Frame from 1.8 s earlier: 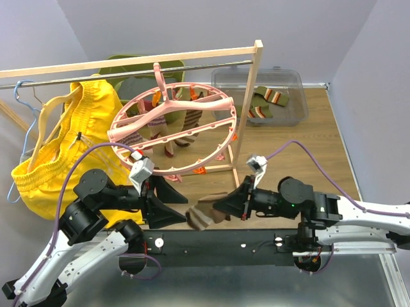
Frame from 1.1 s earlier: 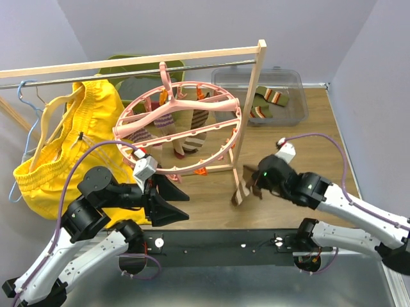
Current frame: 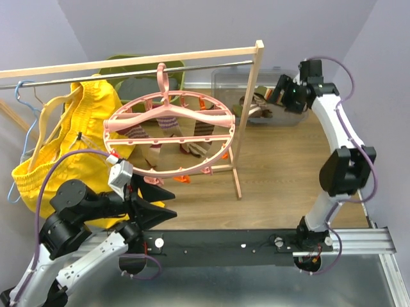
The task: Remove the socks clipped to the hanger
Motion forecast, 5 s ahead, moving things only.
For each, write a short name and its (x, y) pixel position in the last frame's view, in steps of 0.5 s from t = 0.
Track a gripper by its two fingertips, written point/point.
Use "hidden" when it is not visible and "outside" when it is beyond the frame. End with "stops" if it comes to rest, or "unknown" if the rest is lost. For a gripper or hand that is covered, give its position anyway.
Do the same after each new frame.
brown striped sock: (202, 134) (201, 133) (203, 133) (207, 132) (211, 133) (213, 134) (215, 133) (218, 142) (226, 157) (235, 173) (241, 185)
beige sock with purple stripes: (172, 131) (171, 131) (173, 130) (178, 126) (181, 121) (184, 117) (186, 115) (186, 117) (184, 121) (184, 125) (205, 126)
beige sock with purple stripes: (144, 141) (143, 141) (144, 137) (148, 130) (150, 126) (153, 123) (155, 122) (156, 122) (152, 122) (151, 123) (179, 108)
pink round clip hanger: (169, 130) (168, 130) (169, 126) (169, 126) (166, 128) (165, 126) stops
robot's left gripper: (176, 196)/(177, 212) (176, 195)/(177, 208) (167, 195)/(168, 204) (157, 193)/(158, 204) (147, 195)/(149, 207) (147, 195)/(149, 208) (147, 194)/(149, 208) (149, 194)/(151, 208) (147, 194)/(149, 213) (155, 194)/(154, 214) (163, 202)/(158, 223)
robot's right gripper: (268, 102)/(284, 109) (239, 155)/(256, 157) (205, 186)/(221, 182) (191, 171)/(211, 168) (185, 160)/(204, 160) (193, 153)/(212, 157) (204, 147)/(213, 148) (205, 155)/(205, 155) (211, 173)/(211, 173) (232, 186)/(232, 186) (233, 203)/(233, 203)

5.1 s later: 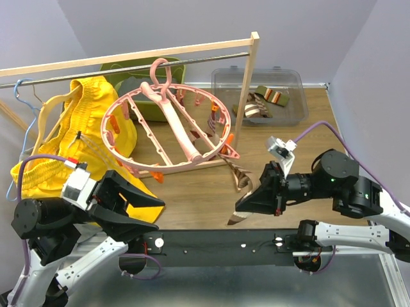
brown striped sock: (242, 187) (214, 186) (195, 187) (192, 187) (185, 188) (173, 191) (163, 192) (139, 197) (113, 200) (135, 197) (144, 207)
beige sock with purple stripes: (208, 126) (204, 124) (205, 126) (210, 129) (209, 130) (205, 131) (208, 130) (210, 133) (195, 163) (187, 177) (205, 161)
beige sock with purple stripes: (183, 106) (179, 106) (179, 111) (182, 112) (183, 111) (182, 112) (186, 114) (190, 120) (199, 133) (209, 139) (204, 121)
pink round clip hanger: (166, 124) (161, 121) (159, 120) (159, 120) (158, 120) (157, 119) (156, 119) (153, 121) (147, 119) (149, 116) (144, 114)
robot's left gripper: (164, 203)/(158, 225) (181, 200)/(175, 218) (182, 200)/(178, 216) (185, 199)/(182, 213) (174, 211)/(174, 211) (152, 227)/(152, 227) (149, 228)/(149, 228) (119, 230)/(119, 230) (39, 229)/(39, 229) (119, 209)/(119, 209) (124, 225)/(124, 225)
robot's right gripper: (235, 206)/(235, 205) (198, 208)/(198, 208) (183, 202)/(183, 202) (174, 200)/(174, 200) (187, 203)/(186, 189) (221, 180)/(229, 172) (219, 159)/(229, 157) (201, 160)/(212, 158) (200, 167)/(210, 162) (185, 191)/(192, 179) (166, 193)/(172, 176)

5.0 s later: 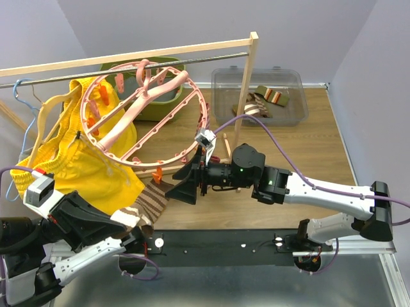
brown striped sock: (144, 207) (143, 208) (144, 208) (143, 210) (141, 214) (141, 225) (140, 241) (140, 233) (148, 216) (171, 211) (209, 203)
beige sock with purple stripes: (205, 161) (201, 148) (202, 153) (202, 160) (200, 167) (201, 168) (204, 166) (204, 163) (201, 159) (201, 152) (200, 145)
beige sock with purple stripes: (204, 122) (193, 118) (197, 122) (201, 126) (204, 129) (203, 128) (202, 126) (196, 122) (188, 122) (181, 120) (174, 120)
pink round clip hanger: (144, 114) (136, 113) (138, 113) (139, 115) (141, 116) (141, 116) (142, 115) (143, 115) (142, 118) (143, 120) (145, 122)
robot's left gripper: (124, 225)/(124, 225) (123, 229)/(123, 229) (125, 228)/(125, 228) (122, 231)/(122, 231) (123, 231)/(123, 231) (127, 233)/(127, 233) (124, 240)/(124, 240) (131, 226)/(131, 226) (140, 212)/(140, 212) (149, 206)/(149, 207) (146, 183)/(146, 197)
robot's right gripper: (166, 193)/(172, 176) (156, 183)/(166, 166) (155, 181)/(163, 169) (151, 181)/(161, 168) (144, 188)/(155, 175) (145, 179)/(152, 173) (154, 174)/(154, 173) (155, 190)/(173, 177) (172, 221)/(181, 199) (158, 215)/(159, 214) (220, 198)/(220, 198)

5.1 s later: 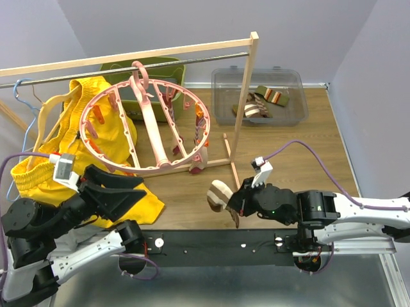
brown striped sock: (222, 200) (228, 201) (254, 177) (274, 114) (280, 100) (278, 106) stops
beige sock with purple stripes: (199, 145) (198, 145) (198, 145) (199, 145) (201, 148) (202, 150) (202, 154) (202, 157) (200, 160) (197, 164) (191, 178)
beige sock with purple stripes: (172, 120) (168, 115) (172, 119) (176, 117) (182, 119) (186, 121) (190, 120) (193, 122) (196, 125) (199, 126) (203, 126)
robot's left gripper: (142, 179)/(145, 190) (123, 169)/(130, 170) (114, 172)/(119, 173) (106, 176)/(105, 181) (121, 182)/(120, 194) (122, 186)/(121, 200) (119, 189)/(117, 196) (123, 196)/(119, 208) (128, 198)/(124, 210) (144, 198)/(140, 211) (168, 197)/(167, 208)
robot's right gripper: (225, 198)/(225, 198) (233, 195)/(233, 195) (260, 168)/(260, 168) (285, 108)/(285, 108) (271, 85)/(290, 91) (243, 137)/(263, 139) (198, 175)/(216, 170) (193, 176)/(211, 172) (196, 175)/(202, 173) (196, 177)/(196, 177) (188, 195)/(188, 195)

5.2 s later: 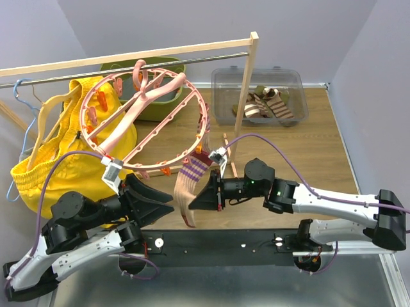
beige sock with purple stripes: (190, 185) (190, 201) (180, 203) (182, 205) (179, 201) (178, 201) (173, 205) (172, 205) (174, 206) (176, 207) (181, 209)
beige sock with purple stripes: (204, 127) (202, 131) (208, 138) (209, 140) (208, 140) (208, 140) (208, 140) (205, 139) (204, 139) (208, 141) (208, 141)
robot's left gripper: (172, 197)/(173, 207) (177, 200)/(178, 208) (178, 208)/(177, 215) (180, 206)/(180, 206) (172, 203)/(172, 203) (172, 206)/(172, 206) (165, 209)/(165, 209) (165, 210)/(165, 210) (170, 210)/(170, 210) (171, 213)/(171, 213) (175, 215)/(175, 215)
robot's right gripper: (189, 206)/(189, 206) (192, 225)/(192, 225) (178, 238)/(178, 238) (177, 232)/(177, 230) (200, 208)/(208, 197) (191, 176)/(205, 165) (183, 169)/(191, 154) (179, 166)/(182, 157) (180, 163)/(181, 161) (181, 172)/(184, 159) (177, 170)/(181, 157)

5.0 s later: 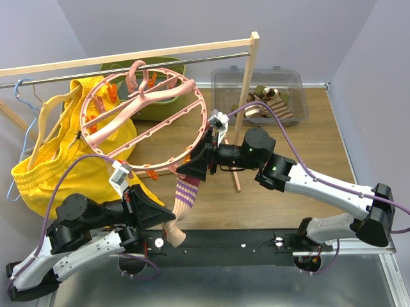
beige sock with purple stripes: (181, 209) (180, 207) (181, 225) (180, 218) (176, 211) (179, 212) (181, 213) (181, 214) (182, 214) (184, 214) (188, 214)
beige sock with purple stripes: (208, 141) (206, 140) (207, 139) (210, 144) (218, 151) (224, 148) (220, 153) (218, 154) (232, 142) (234, 139) (238, 139)
pink round clip hanger: (143, 117) (142, 117) (143, 116) (147, 116) (160, 115) (169, 113) (164, 116) (163, 123) (179, 119) stops
robot's left gripper: (175, 215)/(175, 215) (175, 216)/(175, 216) (178, 218)/(178, 218) (175, 208)/(175, 208) (175, 199)/(175, 199) (177, 201)/(177, 201) (179, 203)/(179, 203) (180, 203)/(180, 203) (180, 203)/(180, 203) (180, 203)/(180, 203) (191, 205)/(191, 205)
robot's right gripper: (177, 170)/(181, 157) (178, 162)/(179, 158) (178, 162)/(179, 159) (182, 181)/(187, 165) (191, 195)/(192, 178) (199, 174)/(211, 163) (200, 212)/(197, 194) (217, 225)/(207, 204) (219, 209)/(218, 185) (215, 212)/(213, 190) (204, 216)/(202, 195)

